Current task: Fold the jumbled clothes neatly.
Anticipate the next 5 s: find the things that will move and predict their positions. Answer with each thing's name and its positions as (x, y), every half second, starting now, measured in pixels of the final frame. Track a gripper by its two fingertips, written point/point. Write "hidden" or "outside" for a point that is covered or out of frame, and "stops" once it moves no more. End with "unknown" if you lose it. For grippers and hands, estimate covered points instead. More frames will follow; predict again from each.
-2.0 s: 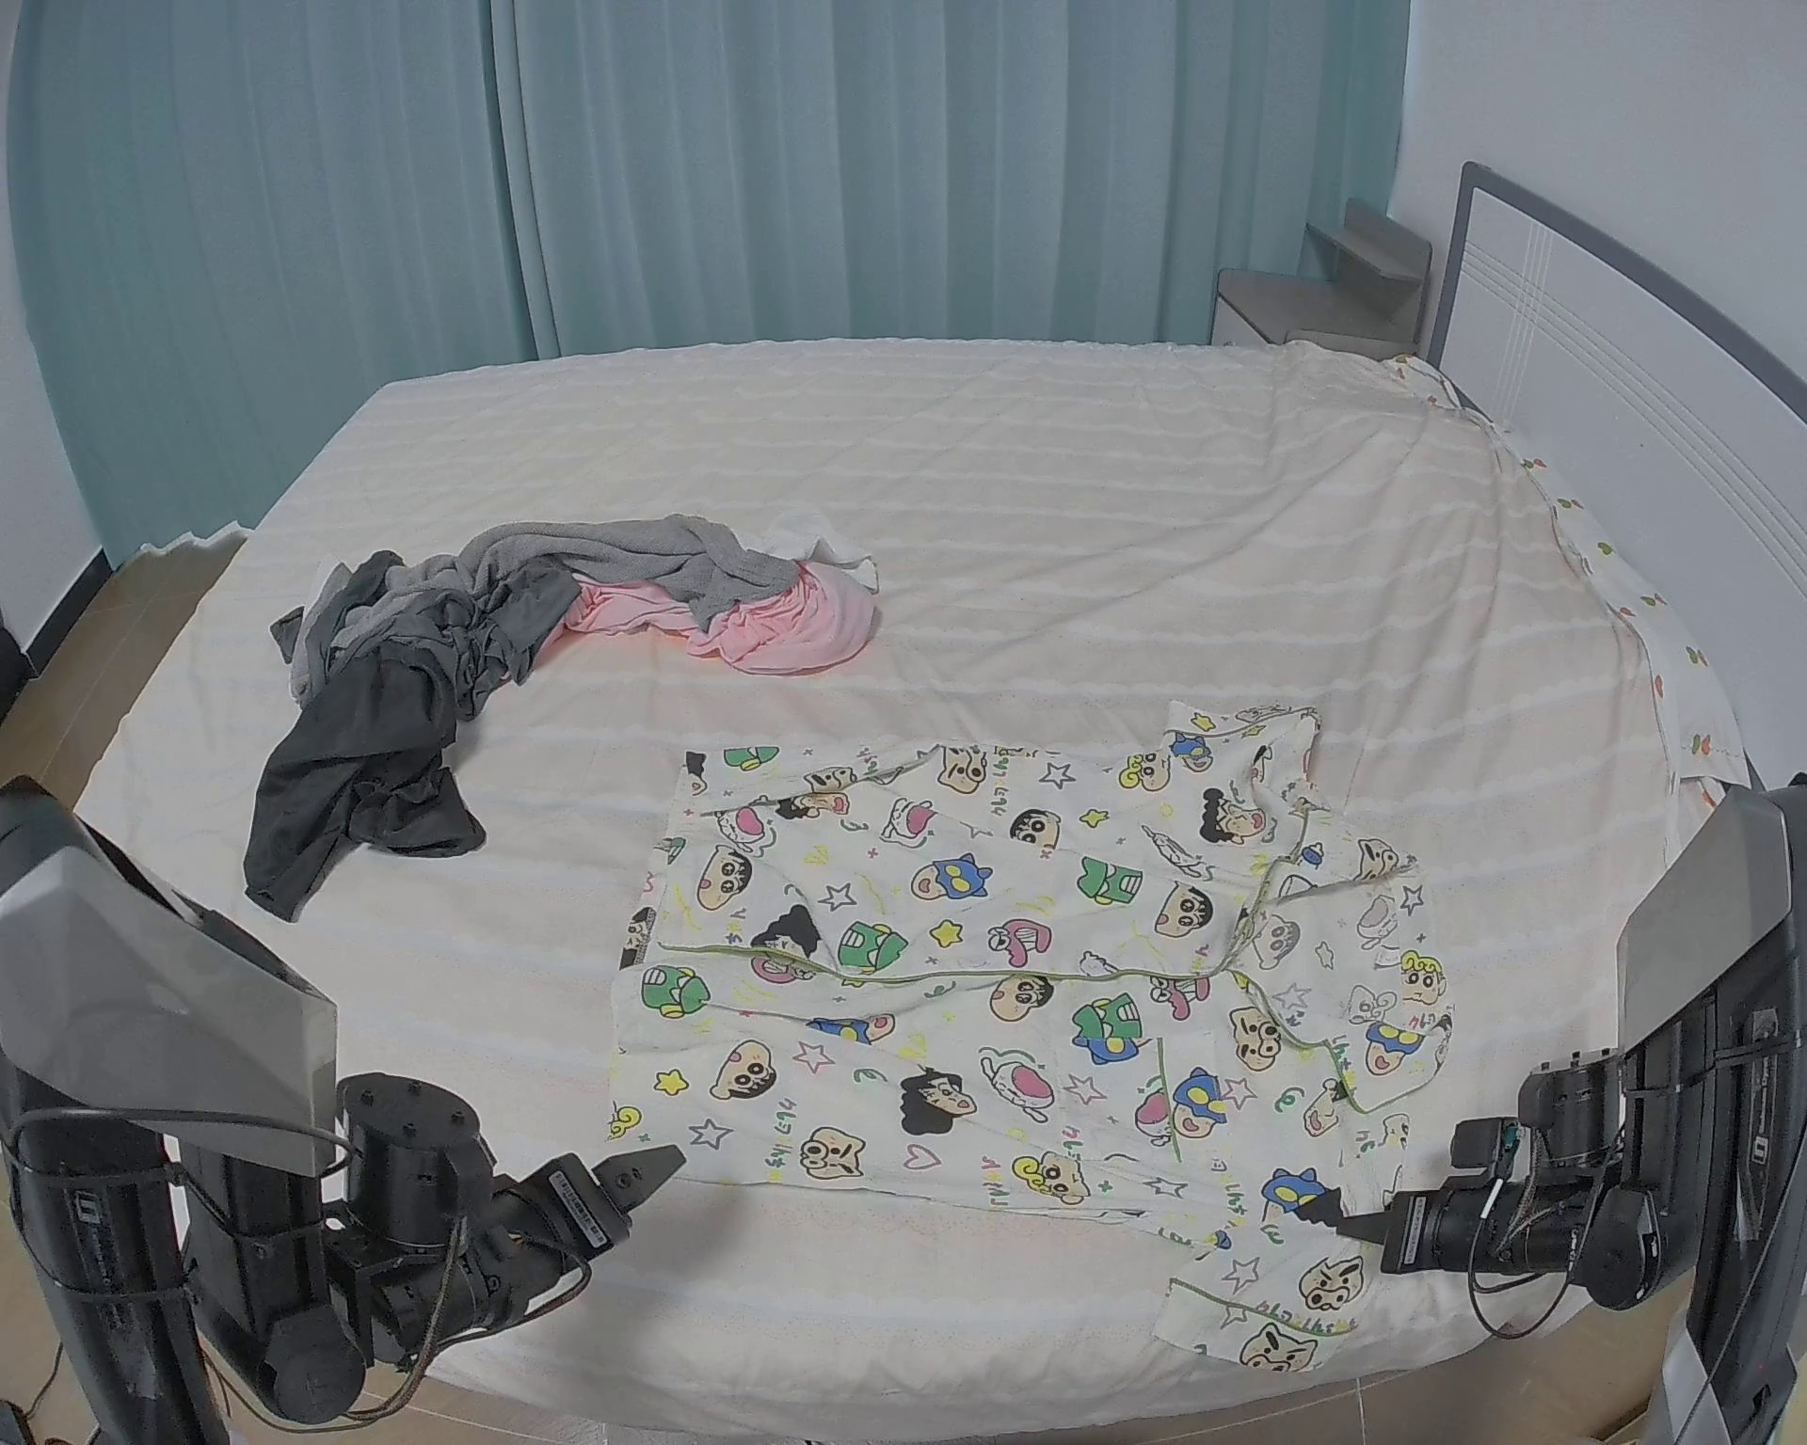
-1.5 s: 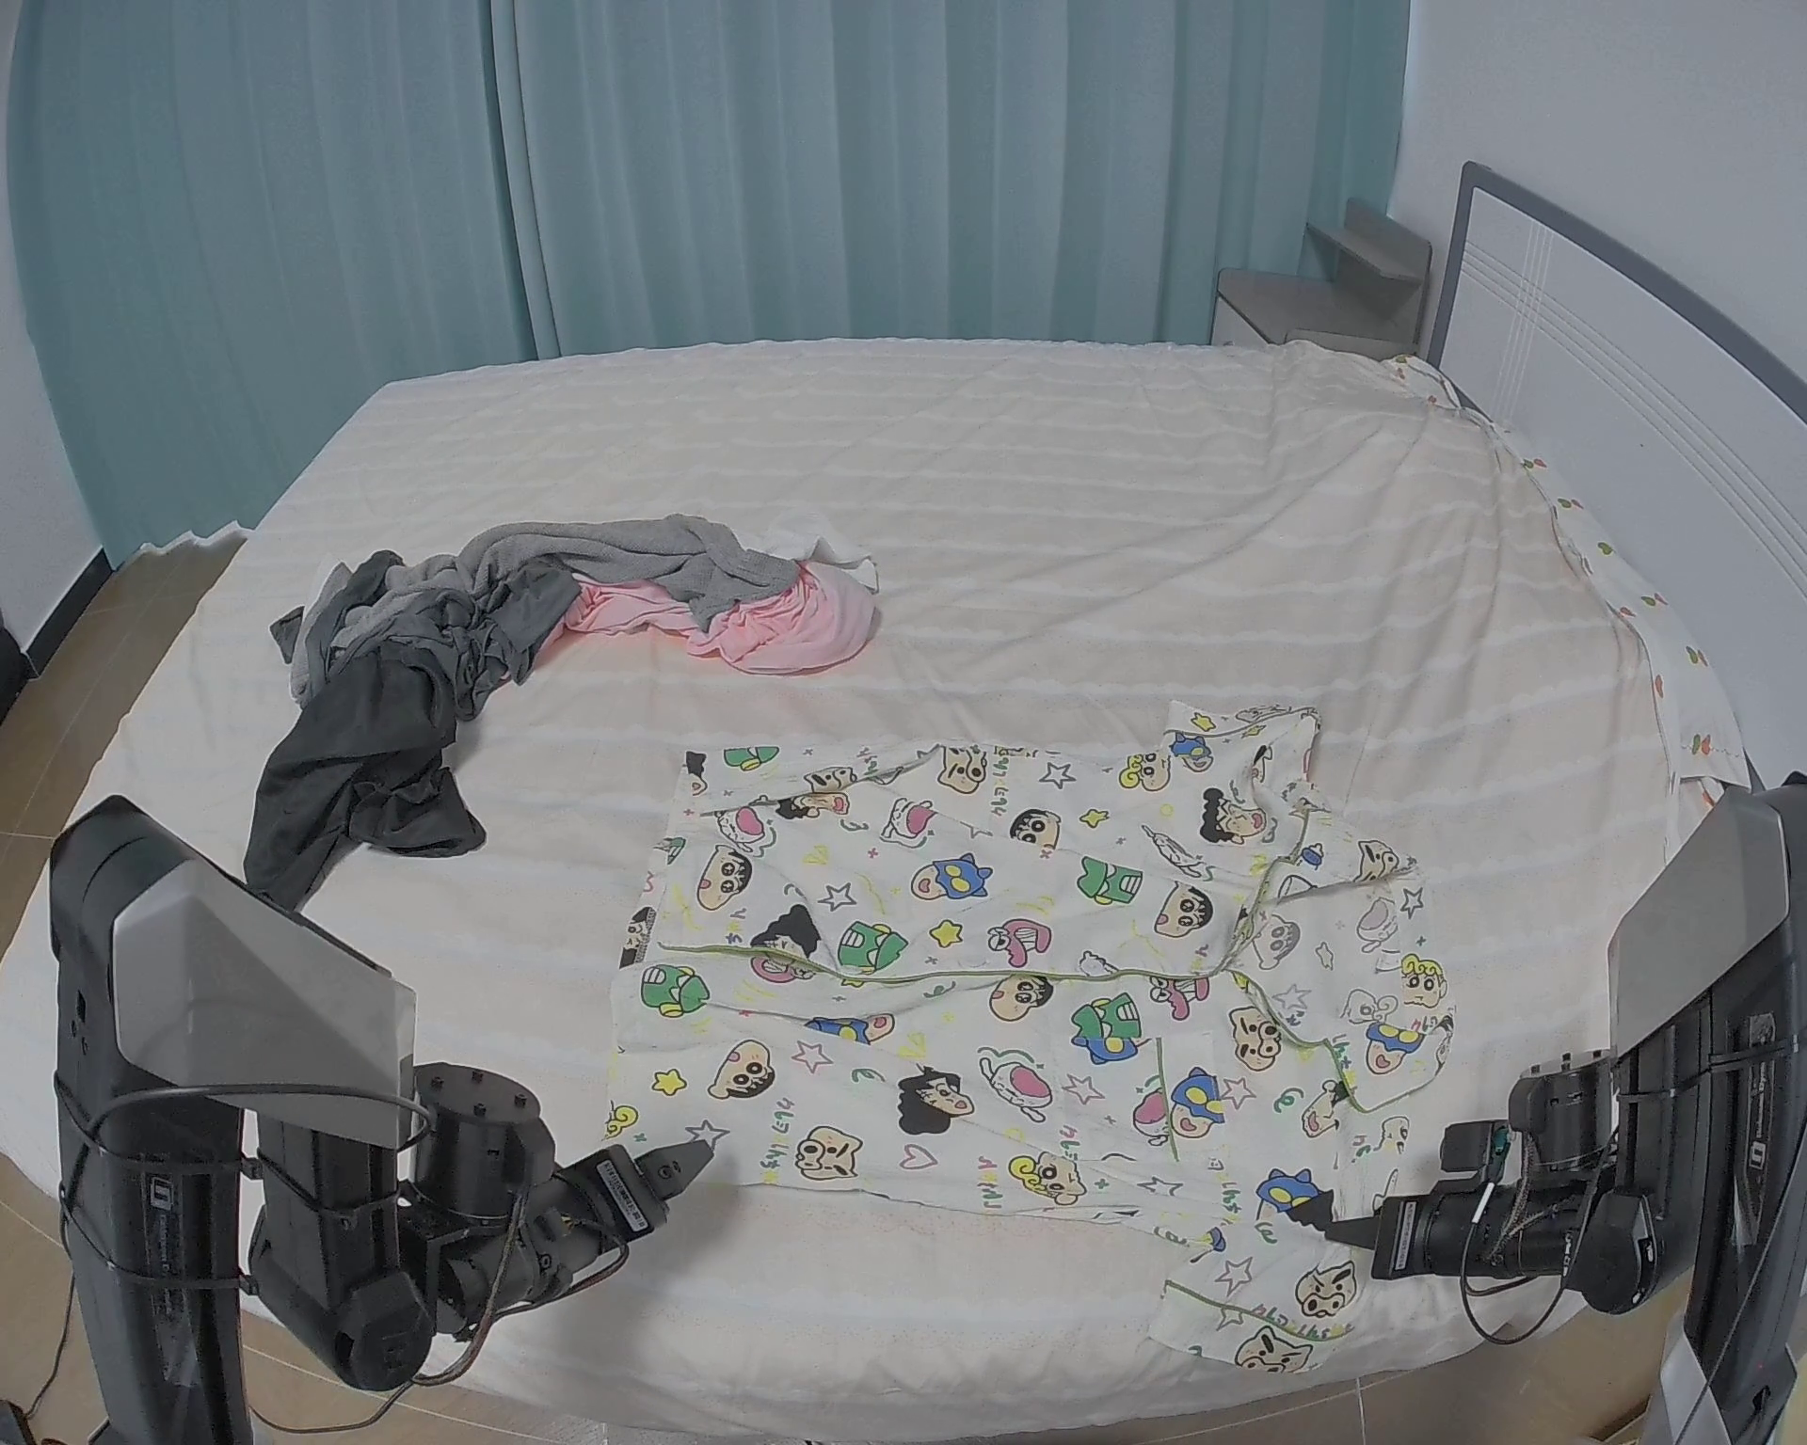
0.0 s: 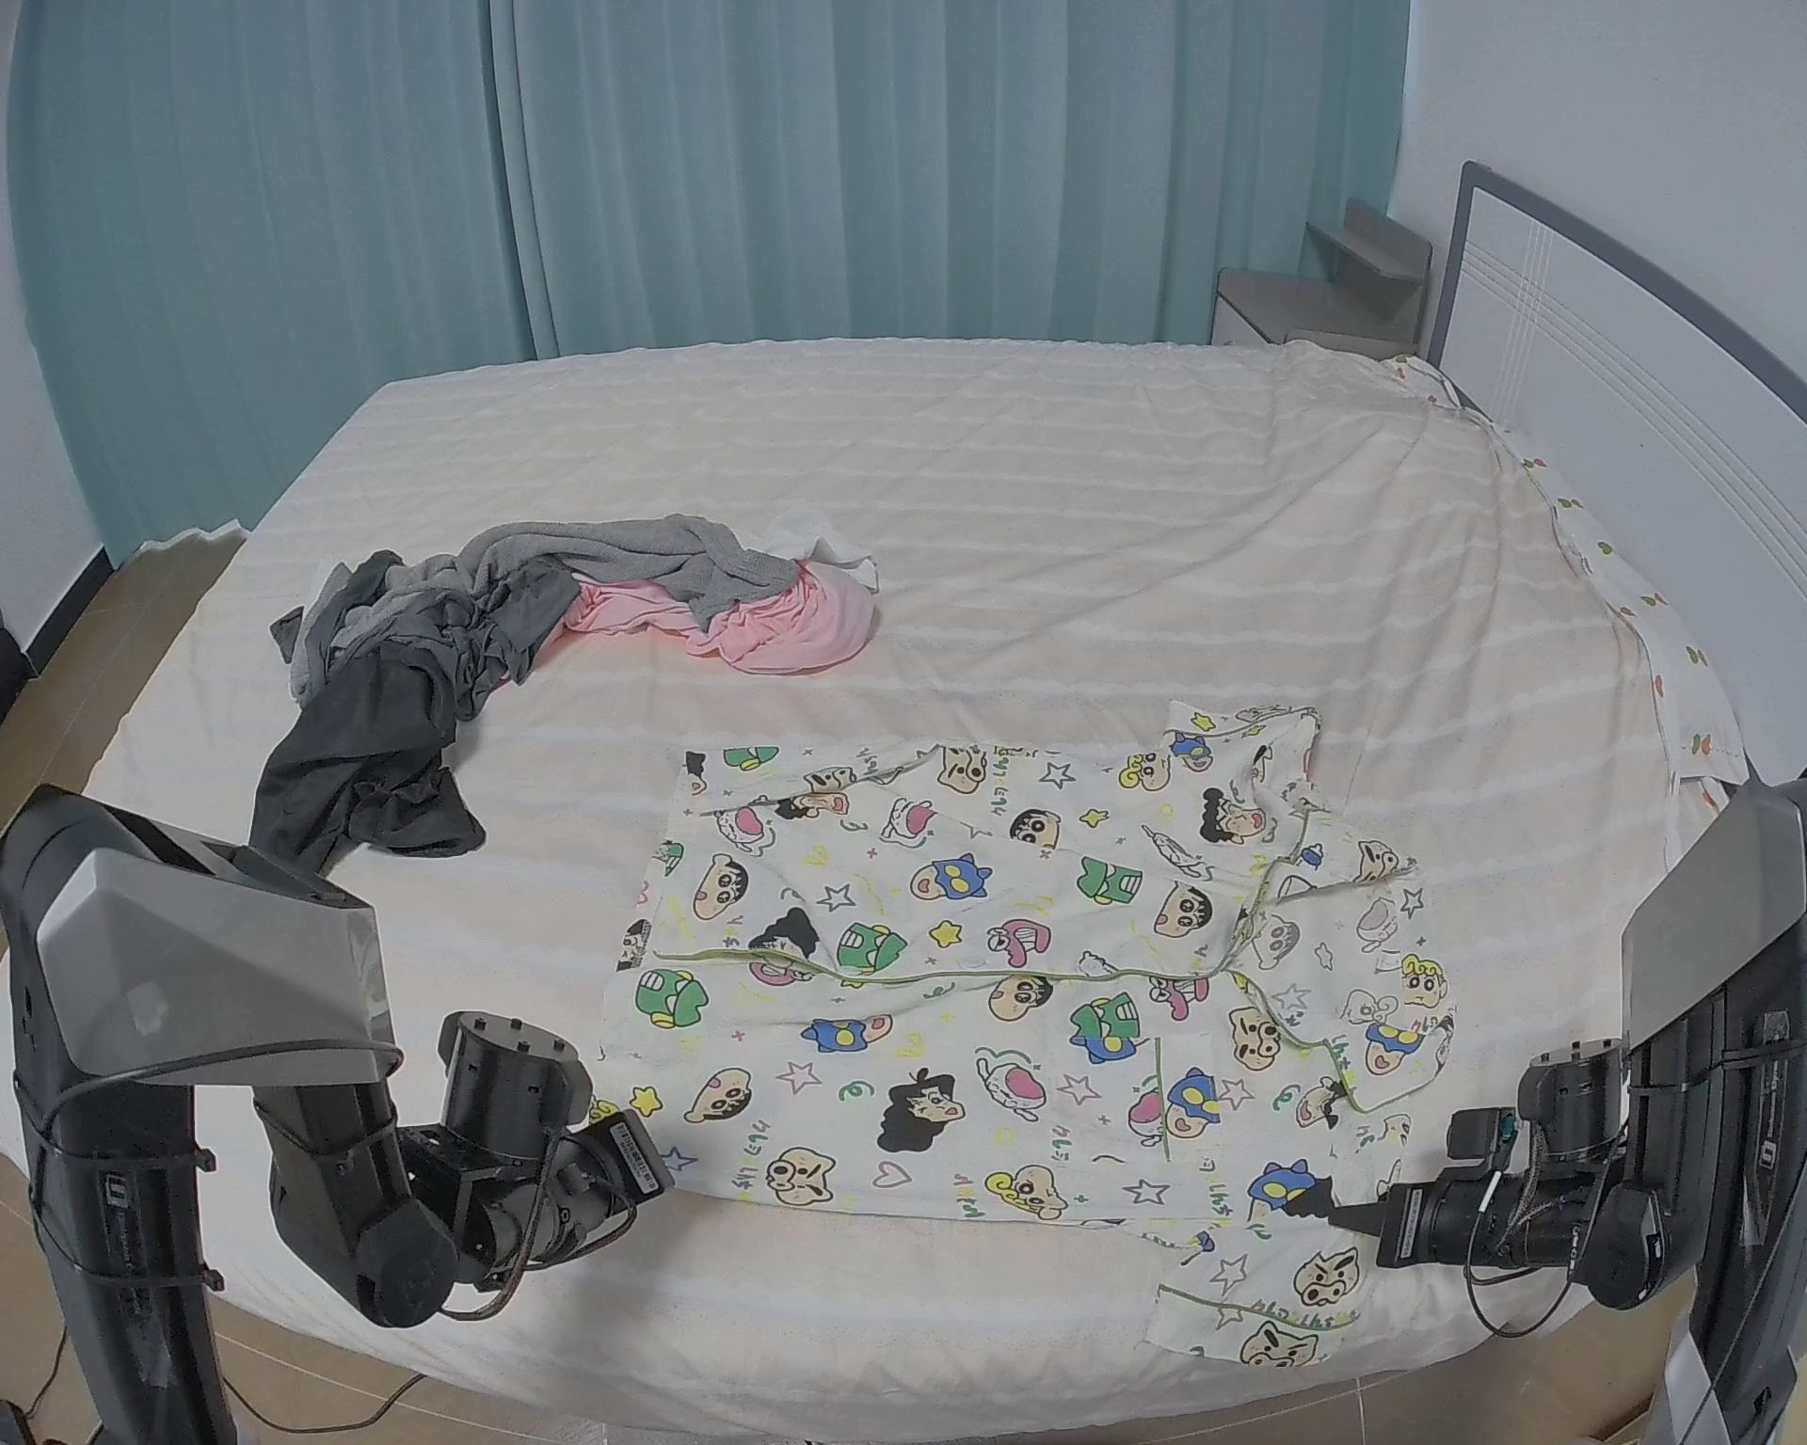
robot's left gripper: (632, 1159)/(637, 1156) (615, 1213)/(620, 1211) (615, 1237)/(620, 1235) (609, 1223)/(614, 1221) (575, 1150)/(580, 1148) (572, 1124)/(576, 1120) (574, 1120)/(578, 1116) (578, 1128)/(582, 1125) (579, 1135)/(582, 1132) (569, 1139)/(573, 1135) (557, 1120)/(560, 1116)
robot's right gripper: (1337, 1205)/(1340, 1205) (1339, 1249)/(1342, 1248) (1348, 1269)/(1351, 1268) (1337, 1278)/(1365, 1271) (1381, 1146)/(1463, 1138) (1416, 916)/(1491, 935) (1371, 835)/(1441, 869) (1356, 866)/(1377, 875) (1386, 817)/(1389, 820) (1382, 798)/(1432, 827) (1417, 806)/(1481, 865)

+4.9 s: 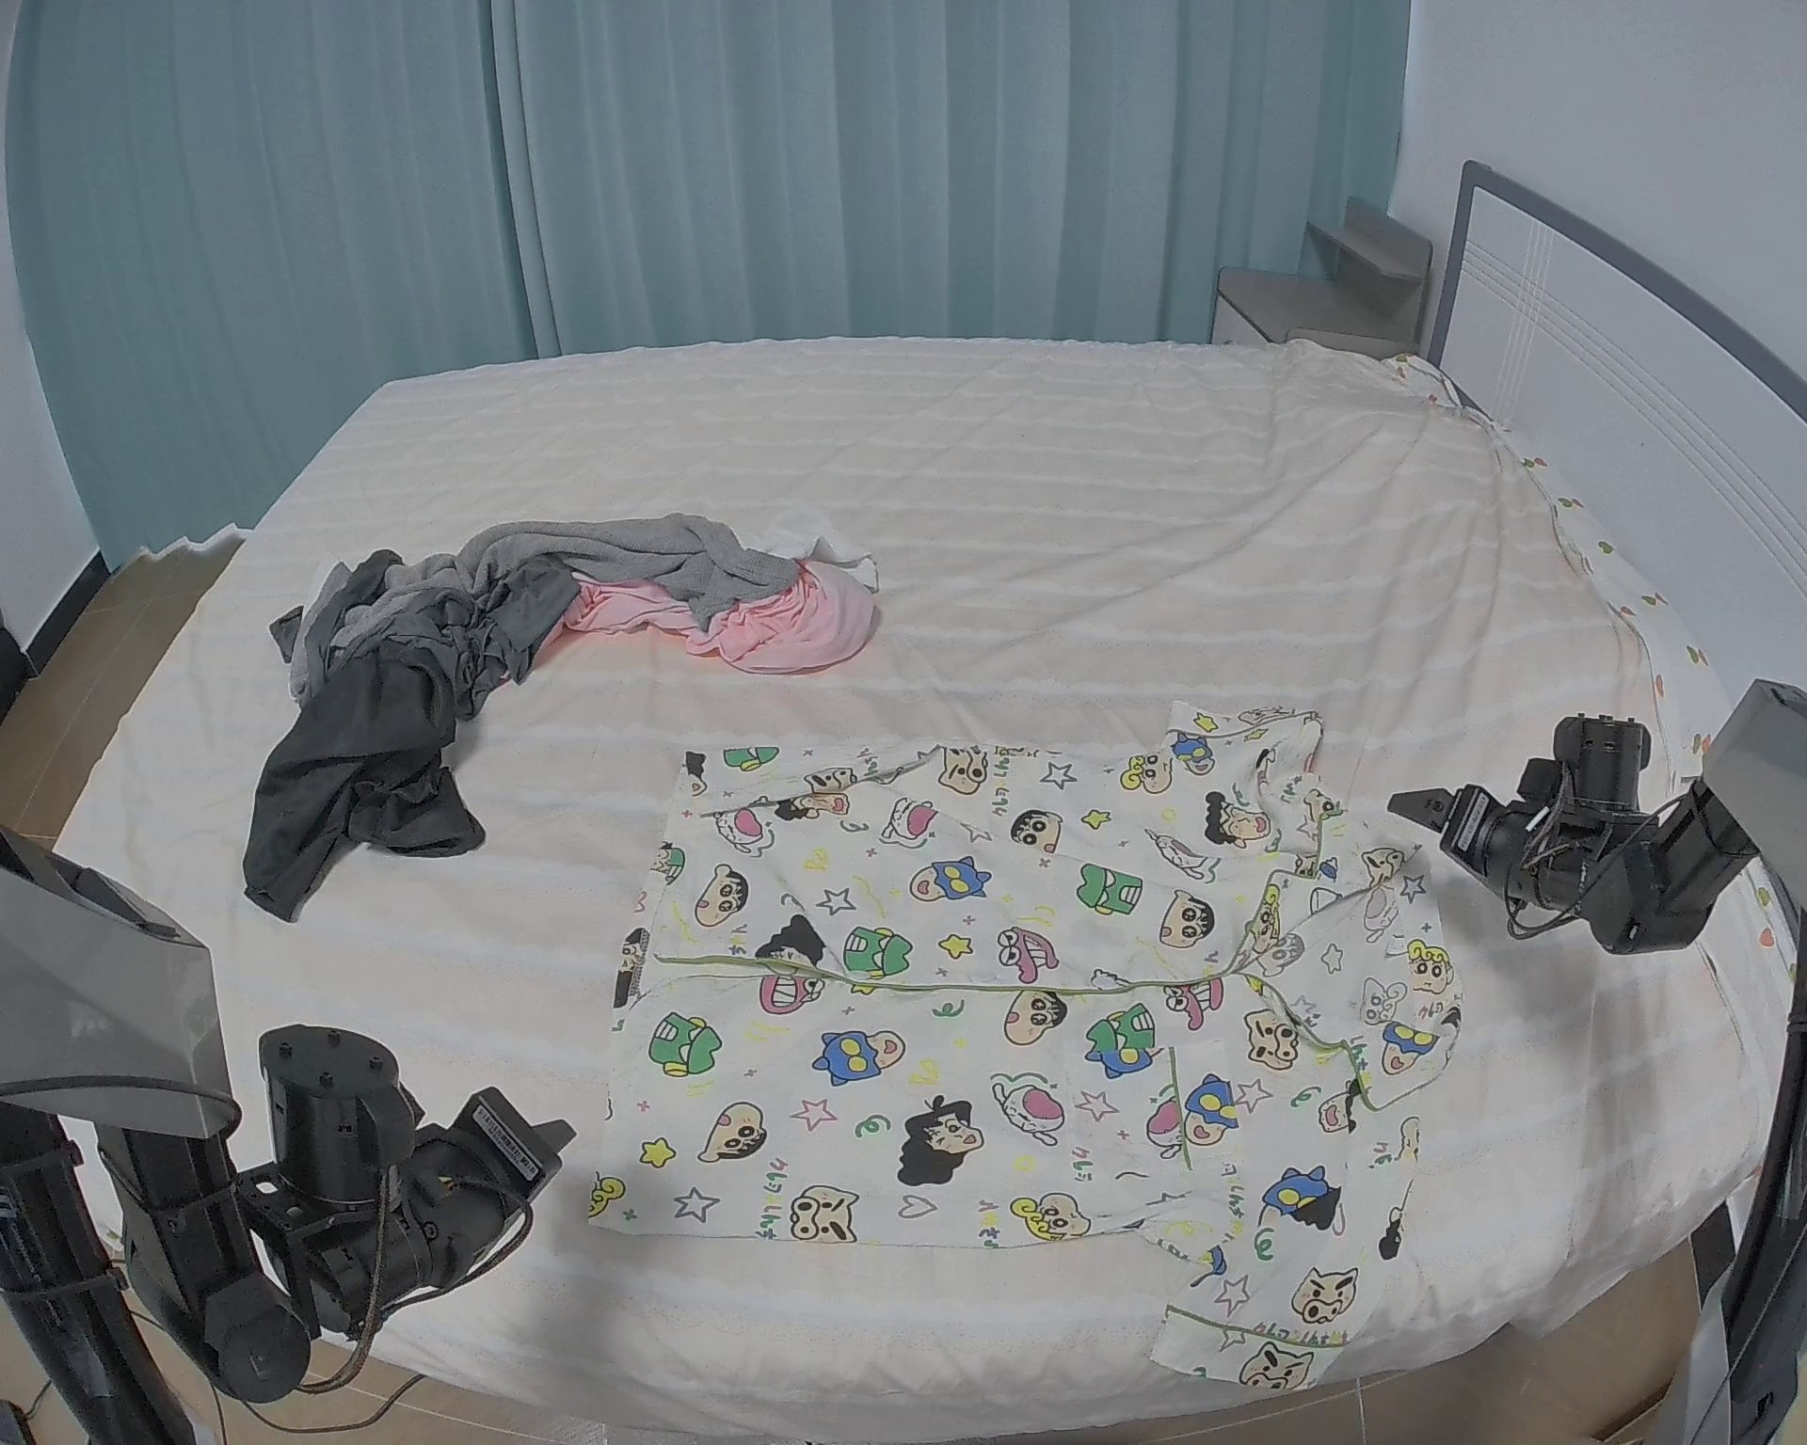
white cartoon-print pajama shirt: (1036, 1010) (1038, 1049) (1039, 1091) (1039, 1123) (1039, 1123) (1038, 1122) (1036, 1118) (1036, 1118) (1036, 1110) (1036, 1060) (1036, 1048)
robot's left gripper: (559, 1130)/(562, 1126) (565, 1055)/(568, 1052) (647, 927)/(652, 925) (704, 905)/(709, 902) (737, 910)/(742, 908) (720, 882)/(724, 880) (700, 726)/(704, 724) (661, 746)/(665, 743) (617, 866)/(621, 863) (629, 1029)/(634, 1025) (589, 1144)/(698, 1079)
robot's right gripper: (1401, 797)/(1466, 851) (1441, 808)/(1503, 869) (1437, 809)/(1499, 869) (1417, 825)/(1481, 882) (1405, 842)/(1470, 897) (1394, 853)/(1460, 906) (1387, 856)/(1453, 907) (1388, 869)/(1454, 918) (1399, 898)/(1465, 945) (1403, 958)/(1469, 1002) (1400, 999)/(1467, 1041)

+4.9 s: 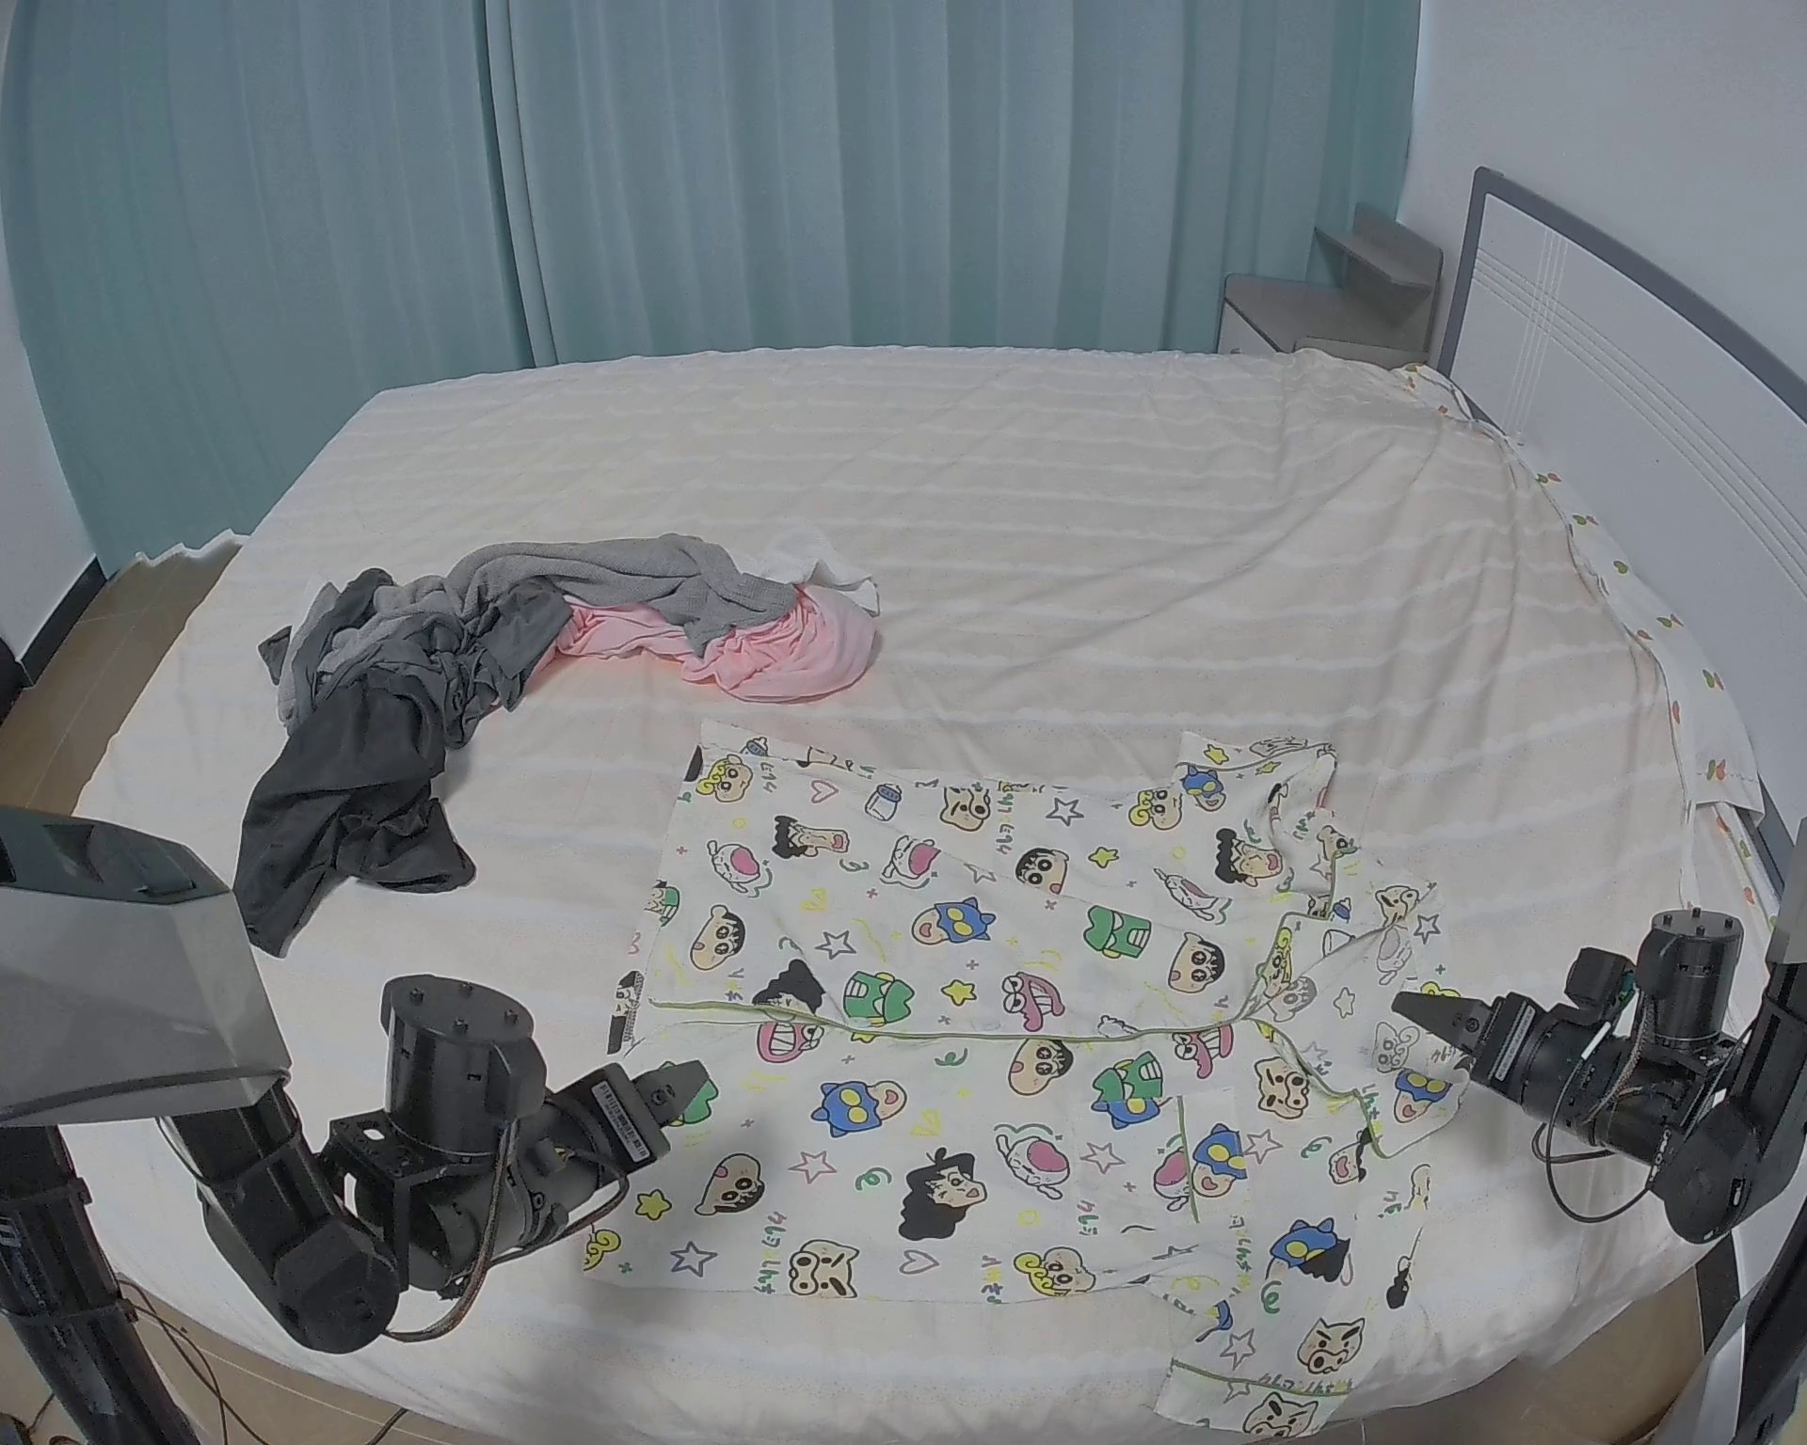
white cartoon-print pajama shirt: (1036, 1050) (1035, 1036) (1033, 1006) (1030, 931) (1028, 920) stops
robot's left gripper: (590, 1133)/(695, 1072) (598, 1154)/(703, 1086) (594, 1174)/(701, 1108) (609, 1168)/(705, 1093) (627, 1126)/(715, 1048) (656, 1090)/(707, 1047) (680, 1059)/(684, 1056) (653, 1033)/(658, 1029) (642, 1011)/(646, 1007) (640, 1014)/(644, 1010) (637, 1029)/(642, 1025)
robot's right gripper: (1401, 992)/(1468, 1035) (1386, 1020)/(1453, 1059) (1377, 1047)/(1446, 1083) (1363, 1080)/(1433, 1116) (1348, 1095)/(1420, 1130) (1345, 1110)/(1418, 1142) (1315, 1158)/(1396, 1173) (1264, 1194)/(1349, 1200) (1248, 1231)/(1332, 1235) (1207, 1202)/(1292, 1209) (1267, 1200)/(1270, 1200)

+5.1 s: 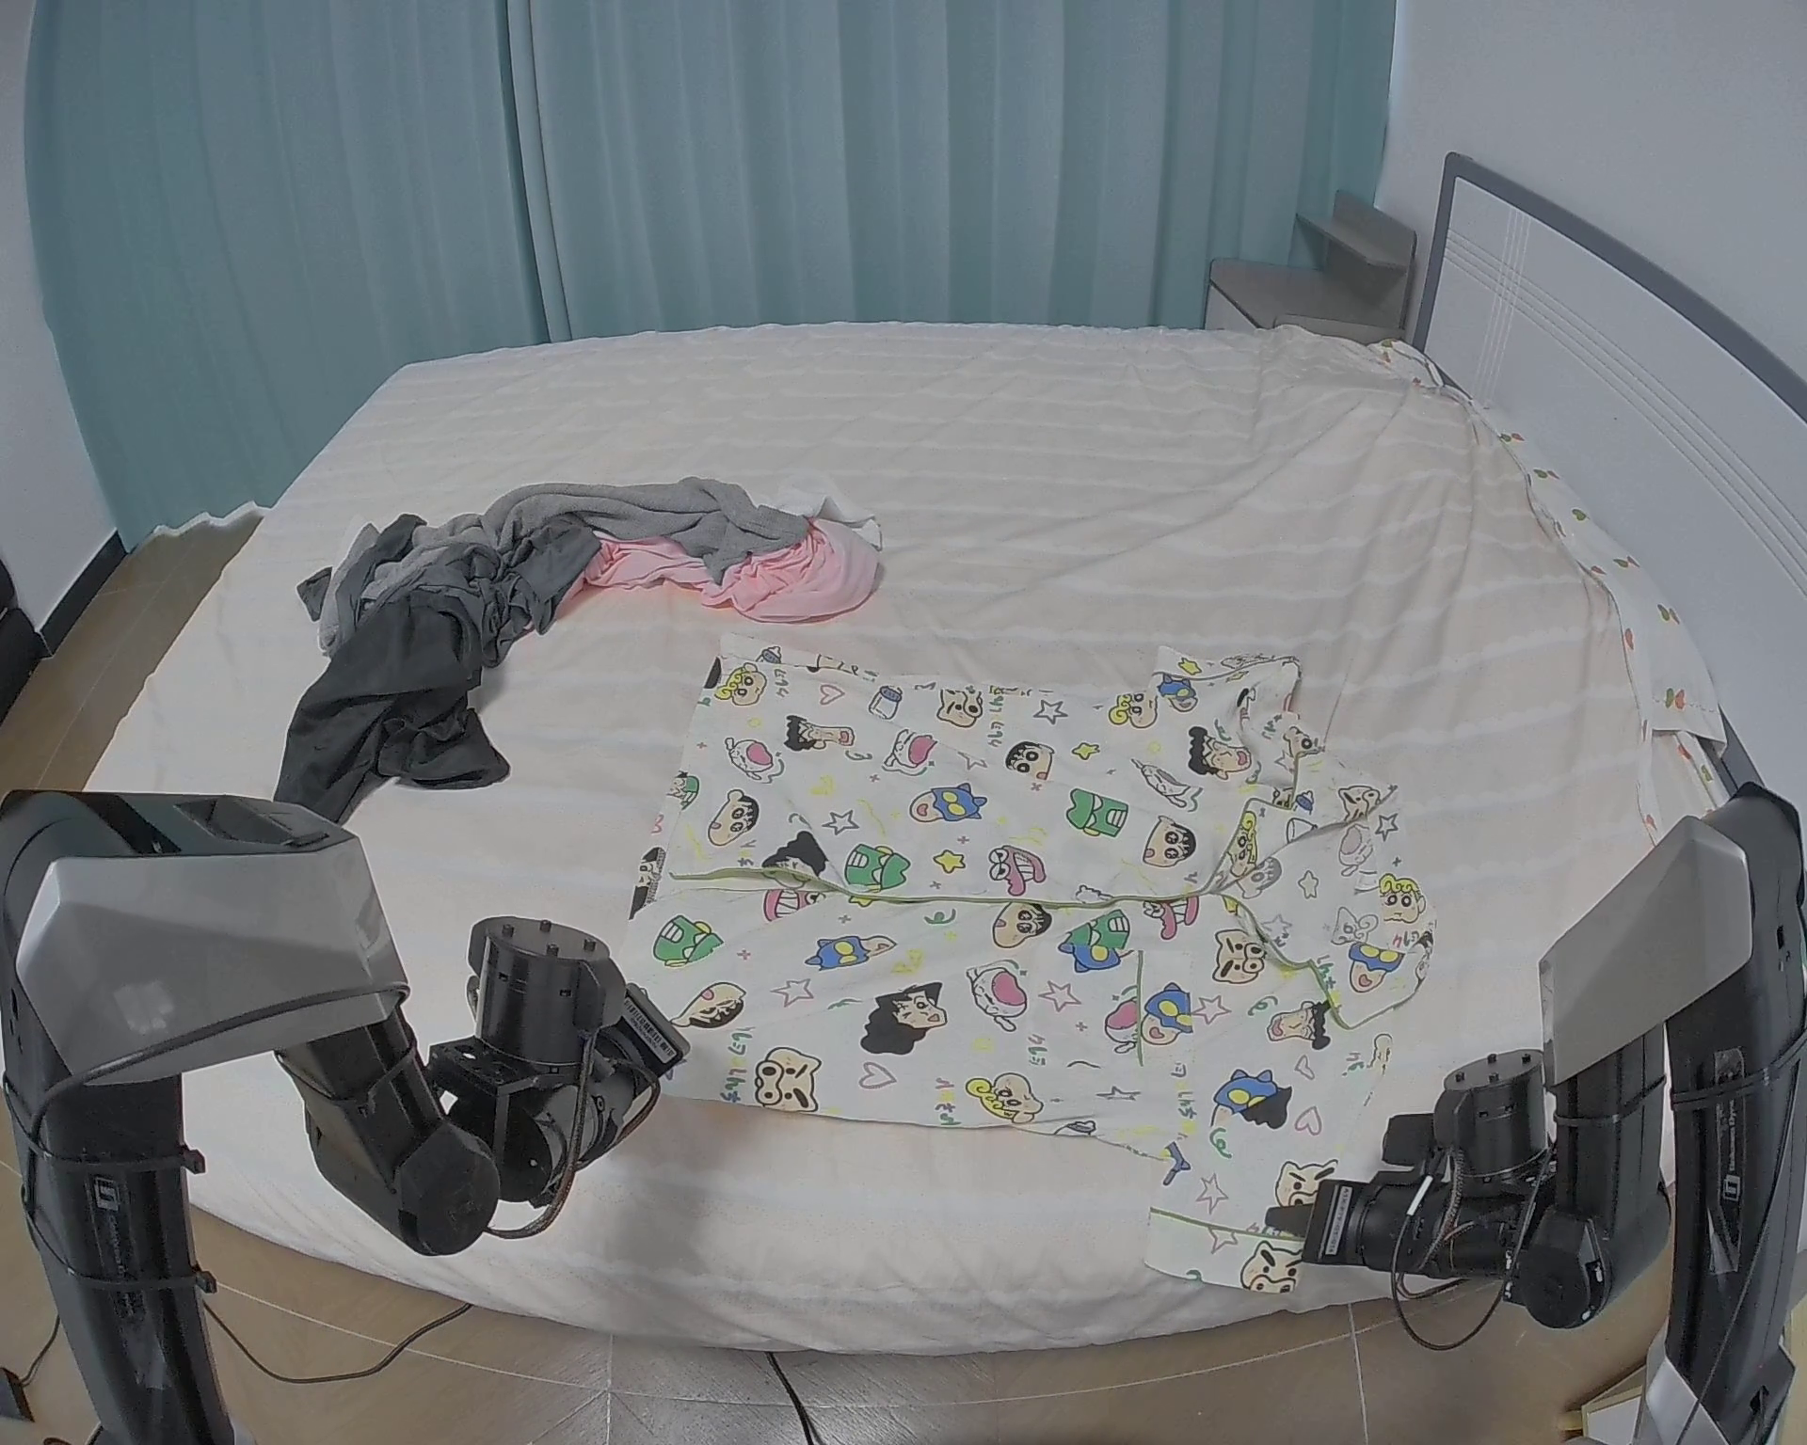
white cartoon-print pajama shirt: (1022, 914) (1019, 926) (1016, 948) (1022, 972) (1028, 996) (1028, 965) (1028, 917) (1029, 906) stops
robot's left gripper: (636, 1032)/(640, 1028) (626, 1071)/(630, 1068) (629, 1106)/(633, 1103) (624, 1143)/(629, 1140) (630, 1156)/(635, 1153) (674, 1036)/(679, 1032) (706, 905)/(711, 901) (715, 876)/(719, 872) (703, 884)/(707, 880) (669, 917)/(753, 835) (623, 895)/(706, 806)
robot's right gripper: (1277, 1209)/(1281, 1209) (1312, 1202)/(1315, 1202) (1327, 1239)/(1330, 1239) (1345, 1274)/(1348, 1274) (1353, 1268)/(1356, 1268) (1345, 1126)/(1348, 1126) (1338, 979)/(1341, 980) (1326, 913)/(1328, 914) (1332, 895)/(1335, 896) (1304, 864)/(1371, 910) (1379, 814)/(1428, 892)

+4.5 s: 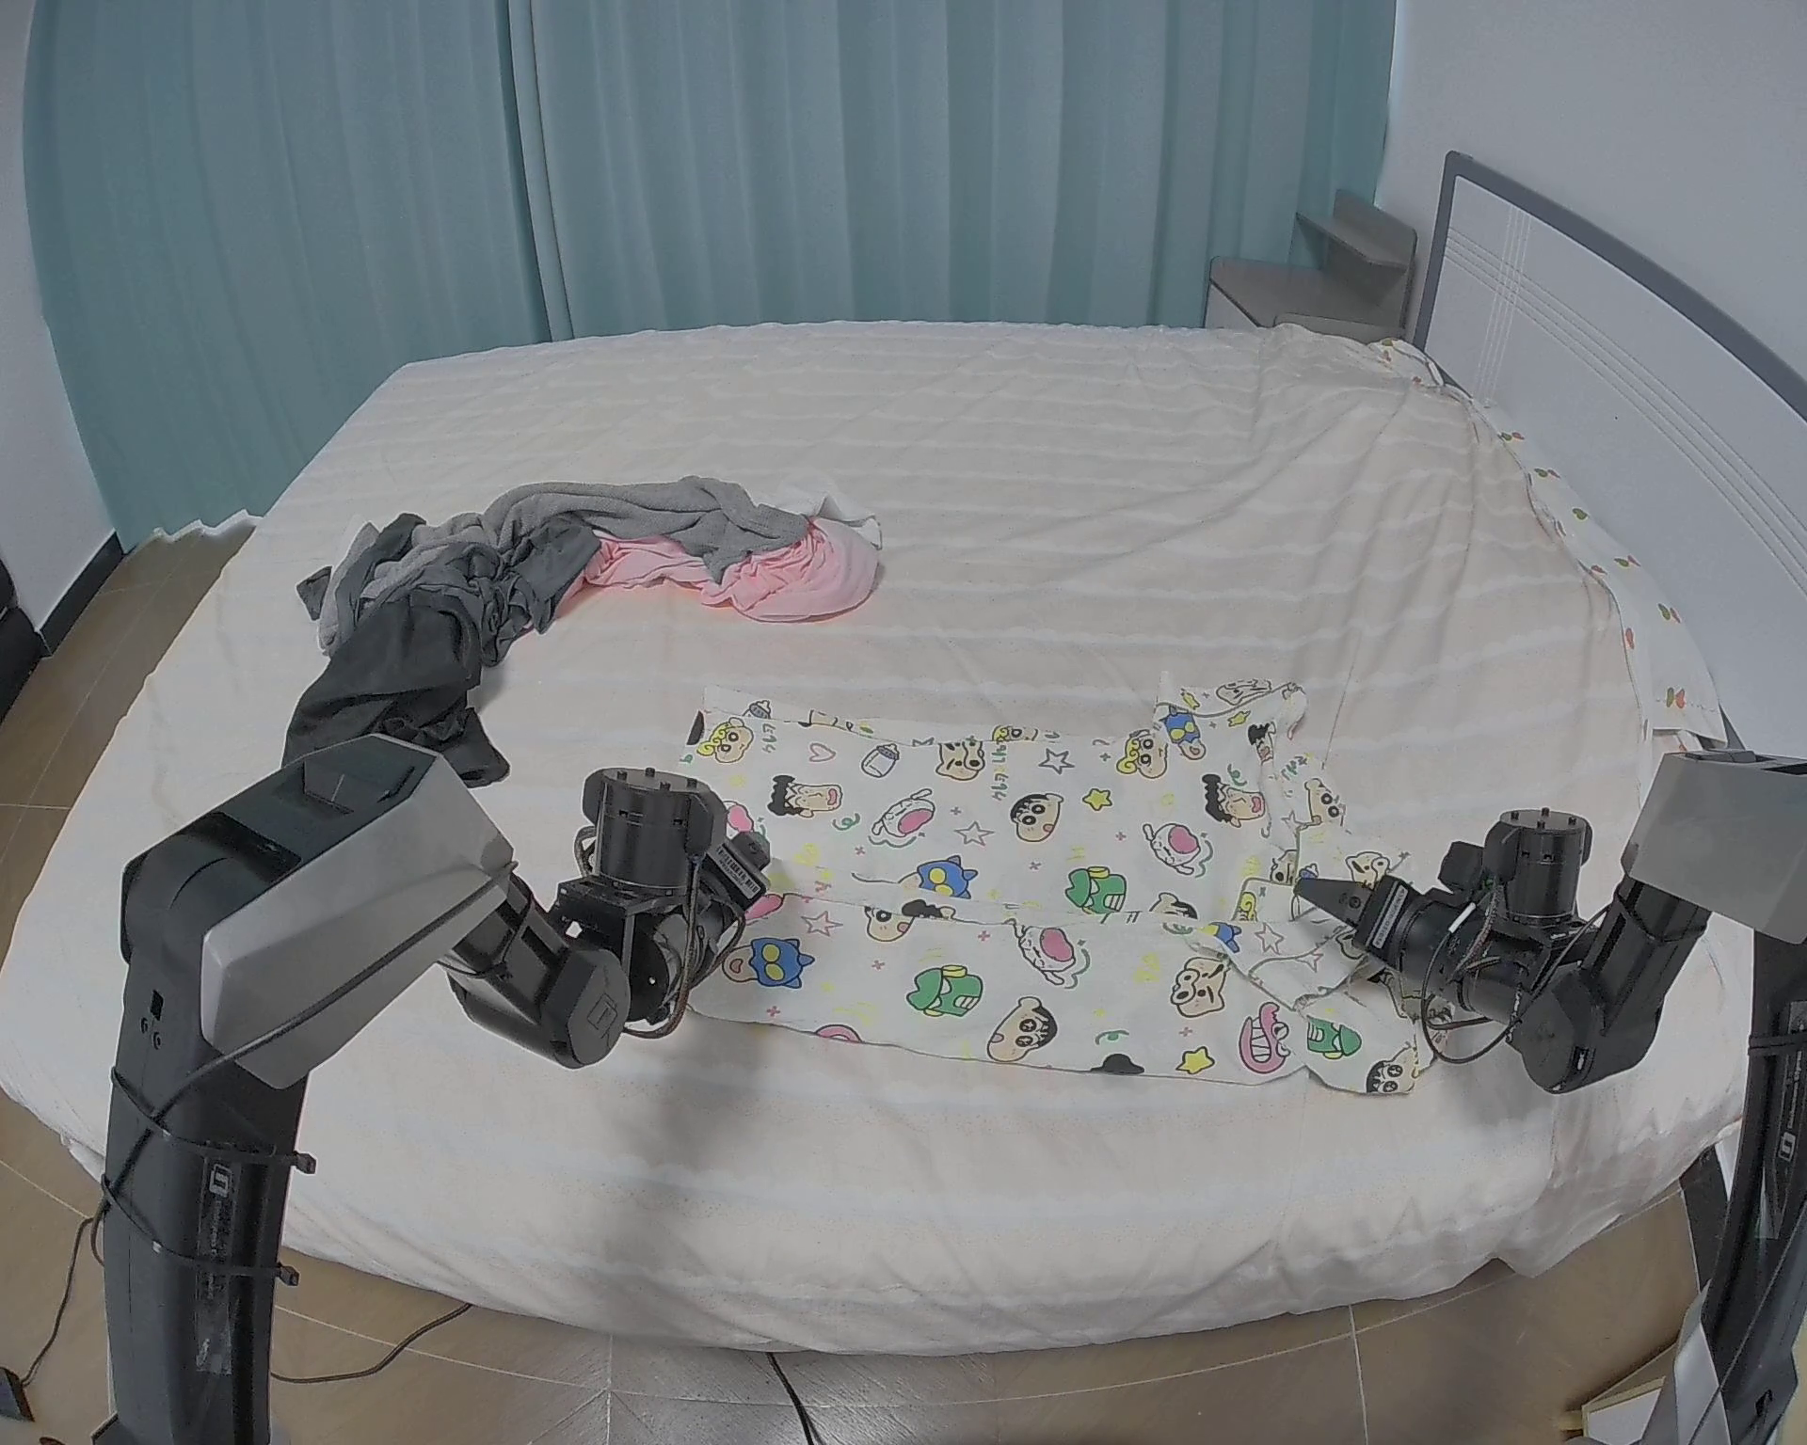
robot's left gripper: (669, 917)/(753, 835) (623, 895)/(706, 806) (570, 1020)/(643, 916) (538, 1069)/(595, 960) (538, 1088)/(595, 979) (539, 1094)/(598, 987) stops
robot's right gripper: (1304, 864)/(1371, 910) (1379, 814)/(1428, 892) (1337, 849)/(1378, 949) (1288, 921)/(1337, 1015) (1309, 878)/(1355, 974) (1295, 881)/(1341, 977) (1287, 865)/(1333, 960) (1319, 911)/(1323, 919) (1323, 902)/(1326, 906) (1308, 892)/(1311, 897) (1299, 992)/(1302, 996)

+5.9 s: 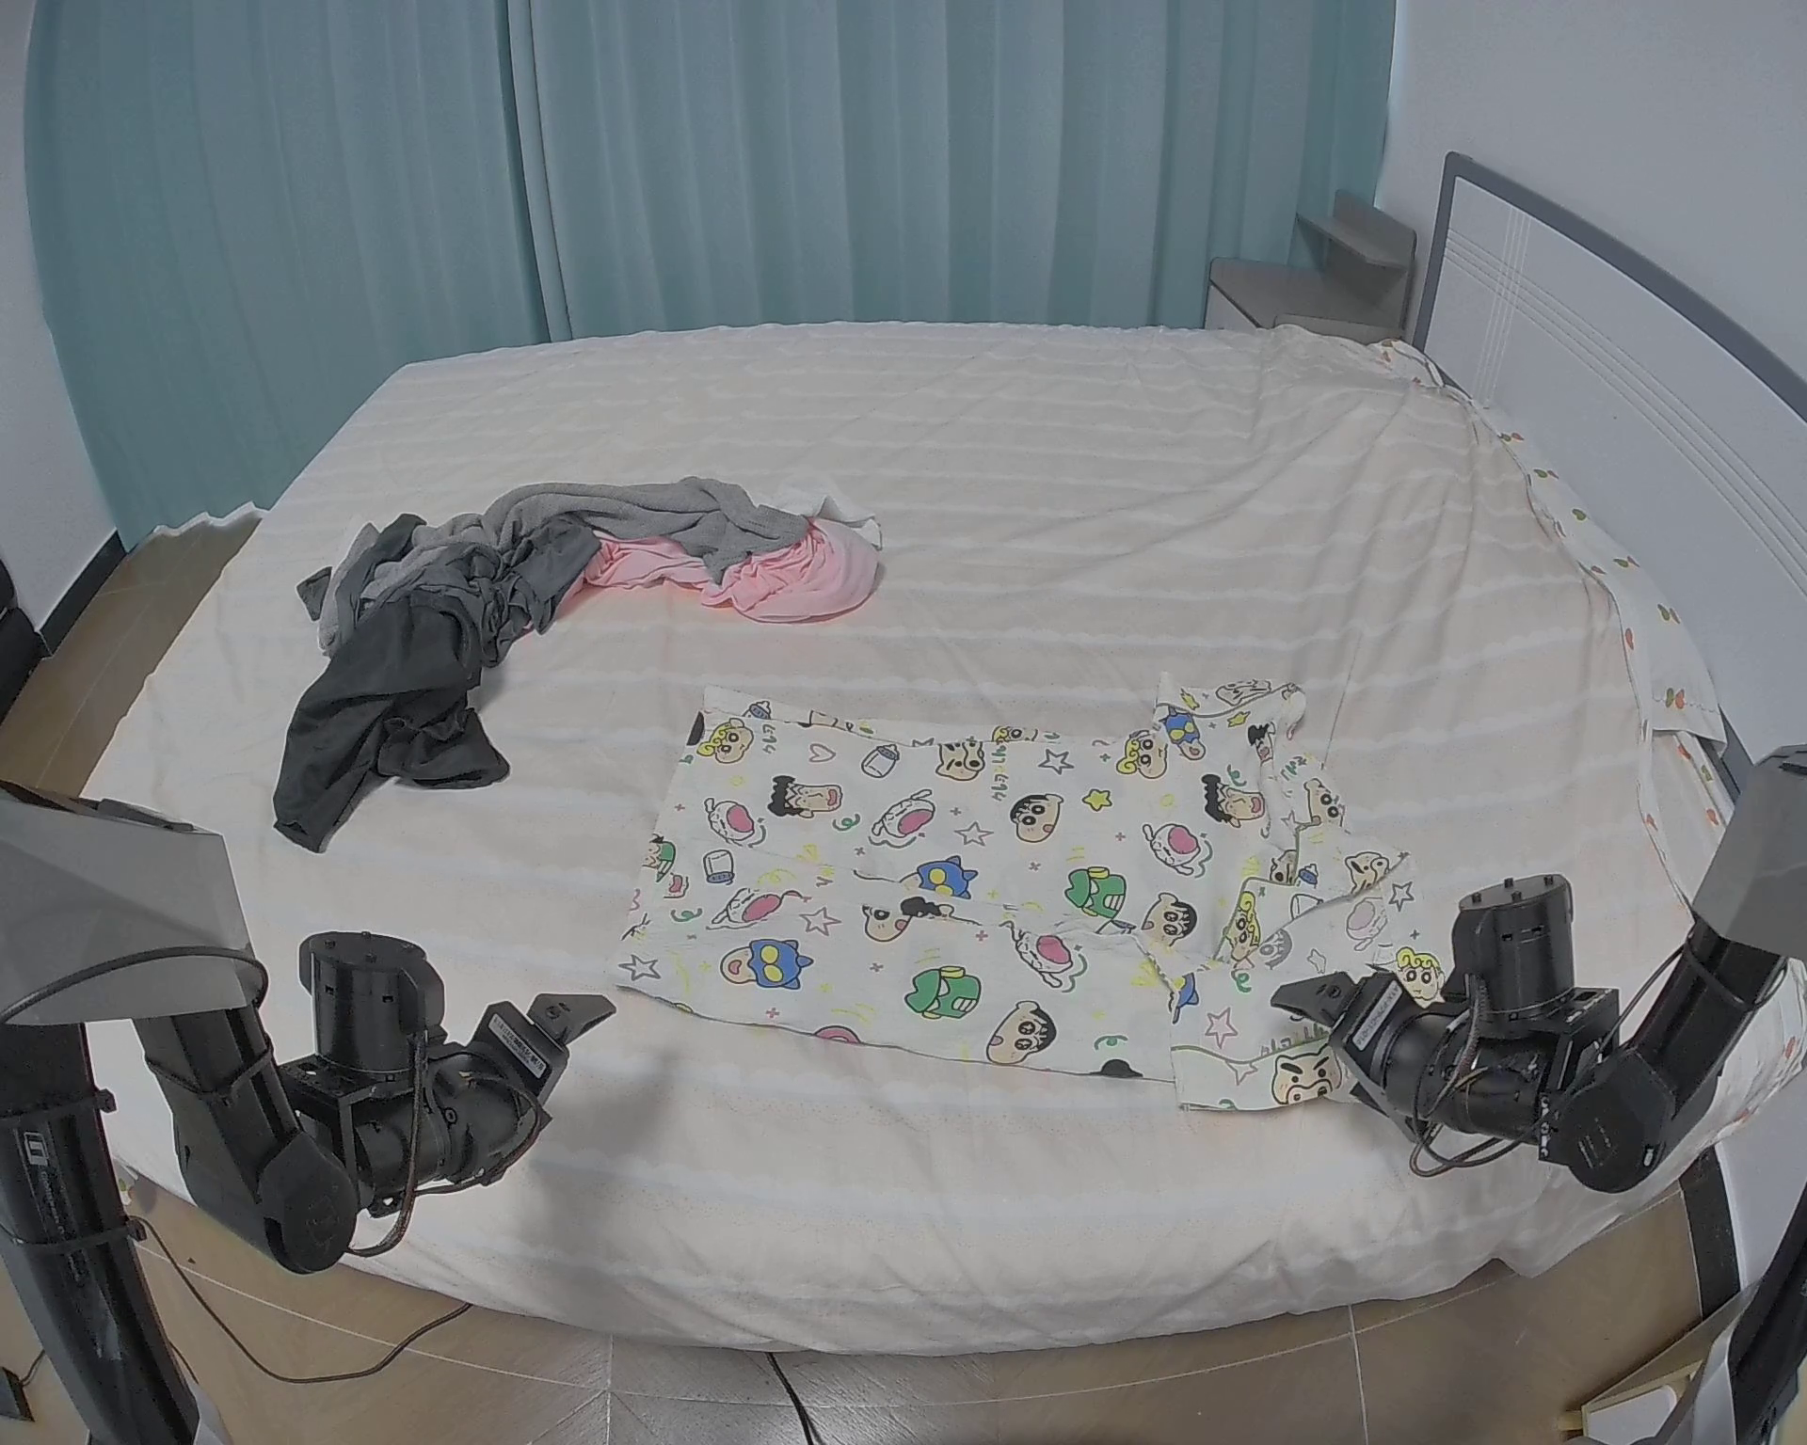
white cartoon-print pajama shirt: (1033, 900) (1033, 900) (1033, 900) (1033, 900) (1033, 900) (1033, 900) (1033, 900) (1033, 900) (1033, 974) (1040, 1065) (1042, 1092)
robot's left gripper: (543, 1109)/(602, 1006) (543, 1111)/(603, 1008) (544, 1115)/(604, 1013) (545, 1115)/(604, 1013) (545, 1115)/(604, 1013) (545, 1117)/(605, 1015) (548, 1115)/(609, 1015) (554, 1074)/(609, 978) (580, 1111)/(645, 1021) (555, 1105)/(629, 1021) (561, 1101)/(637, 1018)
robot's right gripper: (1288, 979)/(1362, 1067) (1310, 1000)/(1385, 1052) (1281, 995)/(1357, 1040) (1265, 982)/(1341, 1027) (1323, 999)/(1327, 1002) (1349, 987)/(1352, 989) (1341, 955)/(1414, 1009) (1394, 918)/(1455, 999) (1394, 892)/(1455, 975) (1383, 928)/(1450, 1002) (1369, 955)/(1439, 1026)

